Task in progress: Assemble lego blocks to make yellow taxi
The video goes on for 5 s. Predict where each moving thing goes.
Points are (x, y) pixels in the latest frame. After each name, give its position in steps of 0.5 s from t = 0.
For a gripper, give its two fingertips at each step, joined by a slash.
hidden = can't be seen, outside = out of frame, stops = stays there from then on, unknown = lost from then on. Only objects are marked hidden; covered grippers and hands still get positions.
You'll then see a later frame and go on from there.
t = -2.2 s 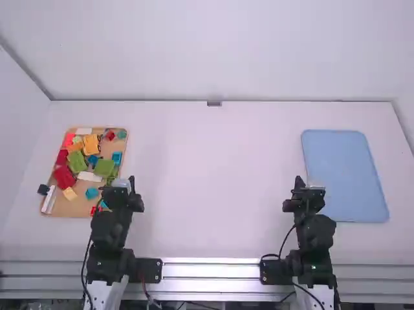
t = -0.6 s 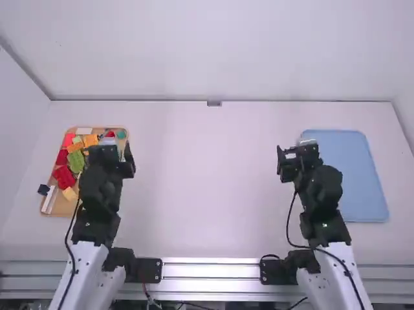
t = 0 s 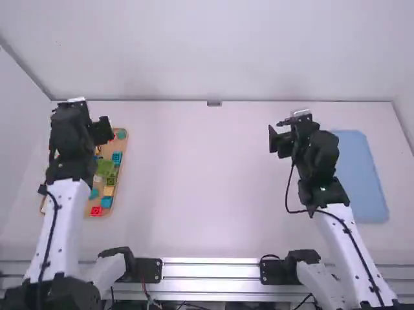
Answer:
yellow wheeled lego car base: (91, 144) (91, 144) (91, 144) (91, 144) (91, 144) (91, 144) (91, 145) (89, 144) (100, 126) (143, 139) (200, 181)
robot's left gripper: (69, 124)/(100, 118) (50, 118)/(81, 111) (64, 140)/(88, 133) (73, 145)/(92, 140) (76, 150)/(95, 144) (82, 151)/(100, 145) (86, 151)/(102, 146) (85, 151)/(98, 147) (82, 135)/(97, 132) (158, 151)/(168, 159) (206, 179)/(206, 194)
robot's right gripper: (268, 125)/(298, 118) (255, 124)/(285, 112) (247, 125)/(276, 111) (246, 125)/(275, 111) (246, 126)/(275, 111) (246, 125)/(275, 111) (246, 125)/(275, 111) (246, 125)/(275, 111) (246, 126)/(275, 112) (248, 127)/(277, 113) (249, 128)/(277, 115)

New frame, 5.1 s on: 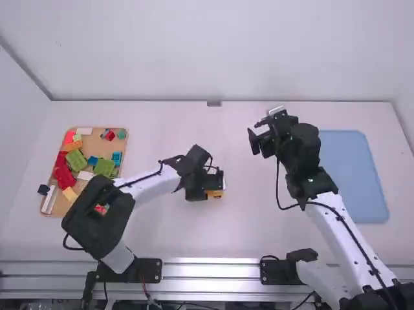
robot's left gripper: (205, 182)/(205, 197) (205, 181)/(207, 195) (202, 172)/(205, 196) (136, 135)/(159, 146) (92, 161)/(120, 150) (68, 184)/(94, 164) (56, 189)/(82, 170) (90, 171)/(112, 170) (93, 189)/(111, 190) (100, 189)/(112, 190) (103, 190)/(112, 191)
robot's right gripper: (249, 129)/(277, 115) (249, 130)/(277, 117) (249, 129)/(277, 115) (249, 128)/(277, 114) (249, 125)/(278, 112) (249, 125)/(278, 112) (249, 125)/(278, 111) (246, 125)/(275, 111) (243, 124)/(272, 110) stops

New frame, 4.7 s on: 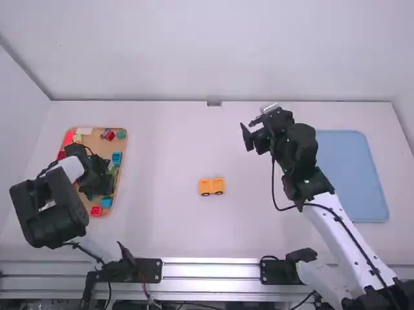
robot's left gripper: (102, 191)/(113, 192) (105, 193)/(113, 193) (103, 195)/(110, 195) (108, 178)/(115, 179) (158, 169)/(164, 173) (175, 176)/(183, 175) (177, 188)/(179, 181) (182, 188)/(182, 181) (178, 202)/(180, 178) (164, 158)/(188, 146) (156, 134)/(175, 154)
robot's right gripper: (241, 124)/(271, 108) (241, 124)/(270, 108) (241, 124)/(270, 109) (242, 125)/(270, 110) (242, 126)/(270, 111) (242, 131)/(270, 114) stops

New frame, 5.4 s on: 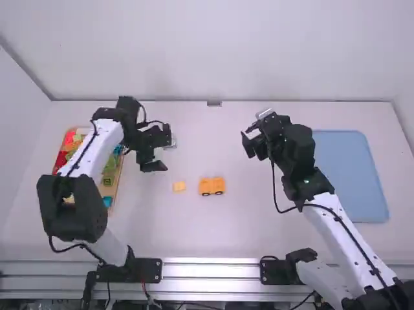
small pale yellow lego brick: (179, 187) (179, 187) (179, 187) (179, 186) (180, 185) (180, 175) (188, 176) (191, 177) (193, 179) (200, 183) (204, 186)
robot's left gripper: (166, 145)/(166, 170) (175, 166)/(178, 190) (177, 177)/(180, 193) (180, 179)/(182, 192) (181, 183)/(183, 189) (179, 170)/(180, 177) (192, 174)/(193, 182) (192, 174)/(193, 182) (192, 174)/(193, 182) (202, 178)/(202, 185) (207, 181)/(208, 189)
robot's right gripper: (242, 132)/(269, 115) (242, 132)/(269, 116) (234, 135)/(259, 117) (233, 135)/(259, 117) (233, 135)/(259, 117) (226, 160)/(240, 136) (225, 191)/(225, 165) (220, 193)/(220, 167) (217, 194)/(218, 171) (214, 199)/(212, 175) (214, 194)/(213, 180)

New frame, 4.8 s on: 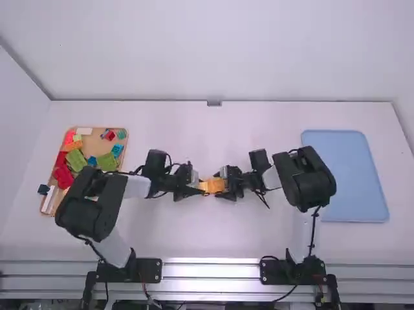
robot's left gripper: (204, 184)/(205, 191) (206, 183)/(207, 190) (205, 183)/(206, 190) (206, 185)/(206, 192) (205, 184)/(206, 191) (205, 181)/(206, 192) (205, 175)/(206, 191) (205, 178)/(206, 192) (204, 179)/(205, 191) (204, 181)/(205, 188) (203, 183)/(204, 190)

